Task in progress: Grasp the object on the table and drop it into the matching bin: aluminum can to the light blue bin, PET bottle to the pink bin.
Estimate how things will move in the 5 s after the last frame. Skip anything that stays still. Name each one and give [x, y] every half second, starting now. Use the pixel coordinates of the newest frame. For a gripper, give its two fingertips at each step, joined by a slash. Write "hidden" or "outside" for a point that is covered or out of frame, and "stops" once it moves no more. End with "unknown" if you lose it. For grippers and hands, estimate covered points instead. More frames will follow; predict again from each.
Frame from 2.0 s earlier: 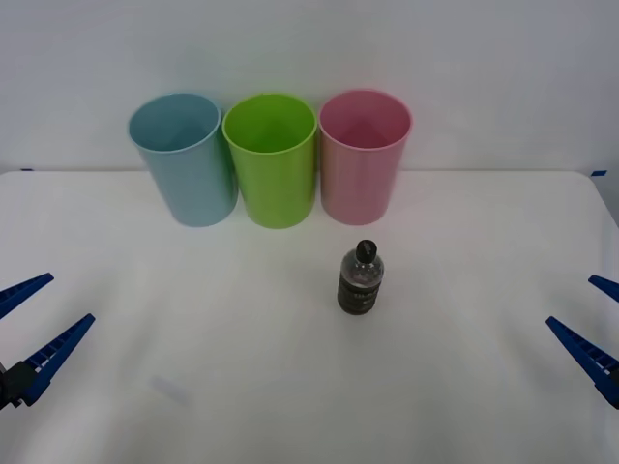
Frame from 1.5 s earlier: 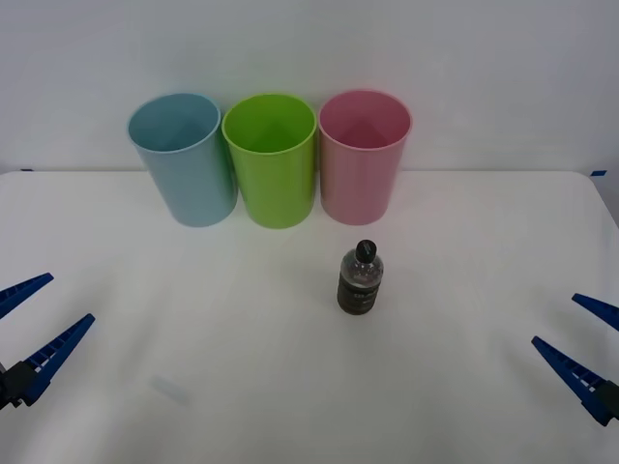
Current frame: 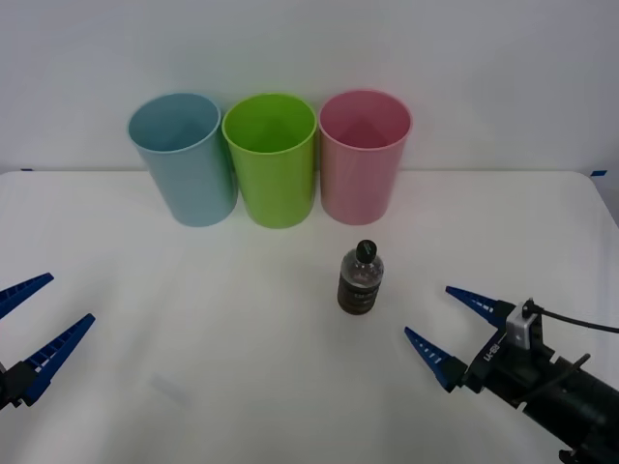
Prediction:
PET bottle with black cap: [361, 278] [361, 278] [361, 278] [361, 278] [361, 278] [358, 278] [354, 277] [354, 269] [353, 258] [364, 234] [381, 194]
robot's right gripper: [406, 326]/[444, 289] [378, 313]/[419, 279] [349, 300]/[392, 269] [332, 291]/[376, 261] [319, 284]/[362, 255] [316, 283]/[359, 255] [329, 275]/[348, 263] [330, 273]/[343, 264] [332, 253]/[345, 244] [340, 227]/[354, 218] [355, 186]/[368, 177]

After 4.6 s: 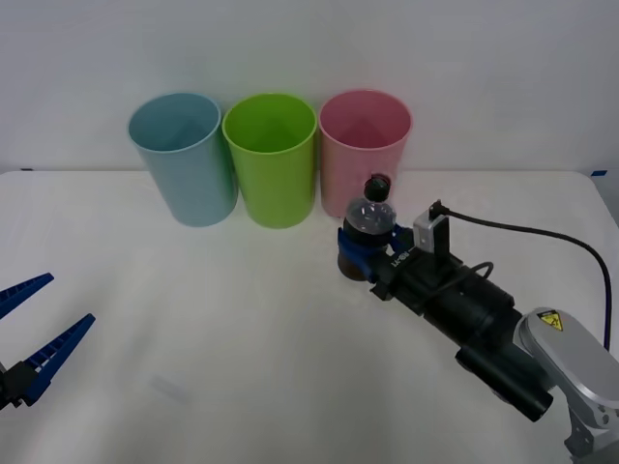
PET bottle with black cap: [367, 229] [385, 185] [402, 121] [409, 69] [392, 54] [379, 53] [376, 54] hidden hidden hidden hidden
robot's right gripper: [343, 221]/[357, 212] [356, 174]/[370, 166] [374, 110]/[387, 104] [382, 61]/[396, 58] [367, 45]/[381, 42] [356, 45]/[371, 43] [353, 47]/[368, 45] [341, 49]/[384, 43] [348, 55]/[399, 45] [365, 86]/[415, 70] [388, 141]/[434, 115]

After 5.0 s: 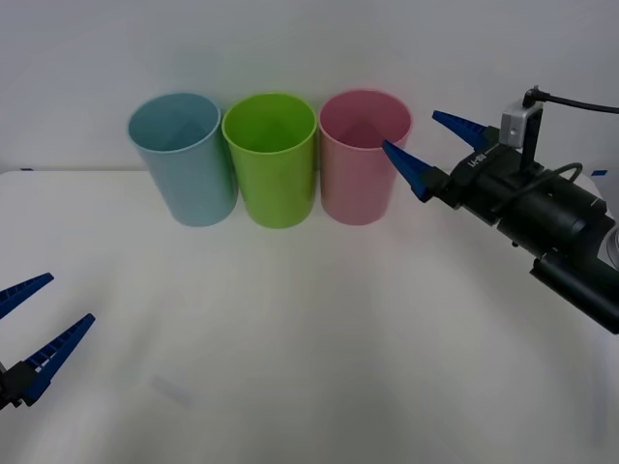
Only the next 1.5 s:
robot's right gripper: [388, 141]/[434, 115] [413, 208]/[457, 174] [436, 257]/[477, 217] [473, 312]/[510, 266]

